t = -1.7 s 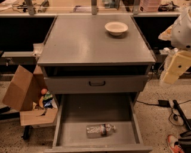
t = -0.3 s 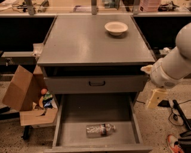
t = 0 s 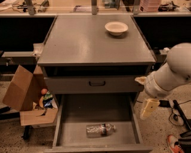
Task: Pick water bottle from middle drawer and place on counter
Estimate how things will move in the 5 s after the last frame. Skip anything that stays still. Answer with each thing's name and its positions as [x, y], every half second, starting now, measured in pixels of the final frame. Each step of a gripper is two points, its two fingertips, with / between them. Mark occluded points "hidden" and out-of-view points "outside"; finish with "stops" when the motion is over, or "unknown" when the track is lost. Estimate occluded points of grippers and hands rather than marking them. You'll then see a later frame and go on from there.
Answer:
clear plastic water bottle: [101, 130] [101, 130] [101, 130] [101, 130] [101, 130] [101, 130] [101, 130] [101, 130] [101, 130] [100, 130] [99, 126]
robot gripper with yellow fingers: [135, 79]/[142, 118] [131, 85]/[139, 123] [127, 91]/[135, 126] [122, 101]/[129, 133] [118, 108]/[124, 139] [115, 112]/[119, 142] [112, 115]/[116, 143] [111, 115]/[115, 141] [109, 115]/[113, 139] [105, 120]/[107, 136] [104, 120]/[104, 131]

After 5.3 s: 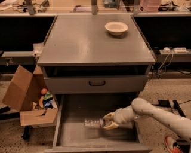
clear plastic water bottle: [99, 123] [103, 117] [107, 110] [104, 109] [100, 106] [101, 101] [103, 86] [108, 69] [112, 60] [115, 49] [118, 38]
robot gripper with yellow fingers: [104, 118]/[103, 128] [108, 111]/[109, 122] [113, 105]/[114, 116] [110, 102]/[111, 114] [105, 97]/[108, 111] [107, 93]/[109, 107] [109, 79]/[110, 93] [116, 63]/[116, 76] [121, 54]/[119, 68] [124, 46]/[121, 58] [128, 38]/[124, 48]

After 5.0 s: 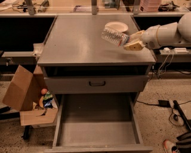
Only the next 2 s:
clear plastic water bottle: [118, 38] [120, 39] [122, 40] stops
robot gripper with yellow fingers: [128, 38]/[124, 48] [129, 39]/[125, 48] [130, 40]/[126, 48] stops

